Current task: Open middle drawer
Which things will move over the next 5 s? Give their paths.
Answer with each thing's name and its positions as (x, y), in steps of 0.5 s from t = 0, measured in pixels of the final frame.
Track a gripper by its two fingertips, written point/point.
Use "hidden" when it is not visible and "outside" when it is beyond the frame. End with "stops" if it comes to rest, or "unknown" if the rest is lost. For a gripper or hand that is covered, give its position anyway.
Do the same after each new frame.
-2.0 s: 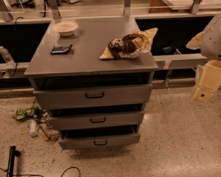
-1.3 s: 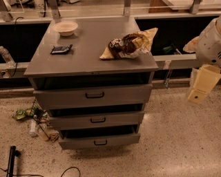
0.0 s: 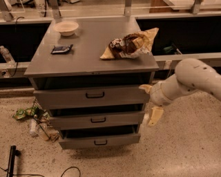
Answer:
gray drawer with black handle: (97, 118) (97, 118) (97, 118) (97, 118) (97, 118) (97, 118) (97, 118) (97, 118) (97, 118) (97, 120) (97, 123)
robot gripper: (139, 87)/(151, 125) (136, 94)/(147, 130) (133, 99)/(143, 134) (129, 104)/(138, 137) (126, 109)/(134, 140) (125, 109)/(132, 139) (124, 107)/(131, 137) (123, 108)/(128, 134) (122, 110)/(124, 130) (122, 115)/(124, 129) (122, 119)/(124, 128)

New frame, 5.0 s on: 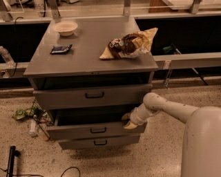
gray drawer with black handle: (97, 123) (97, 124) (98, 127) (98, 130) (98, 134) (98, 134) (98, 134) (98, 134) (98, 134) (98, 135) (98, 138)
robot gripper: (122, 119)/(124, 128) (122, 121)/(124, 129) (124, 127)/(125, 133) (125, 131)/(127, 140) (128, 139)/(130, 141) (129, 133)/(130, 136) (128, 124)/(129, 127) (126, 128)/(127, 131) (123, 132)/(124, 134) (122, 137)/(123, 139) (123, 142)/(124, 145)

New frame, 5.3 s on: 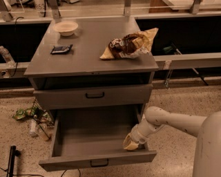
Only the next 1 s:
robot gripper: (124, 146)/(125, 149) (127, 139)/(128, 141) (133, 131)/(134, 133)

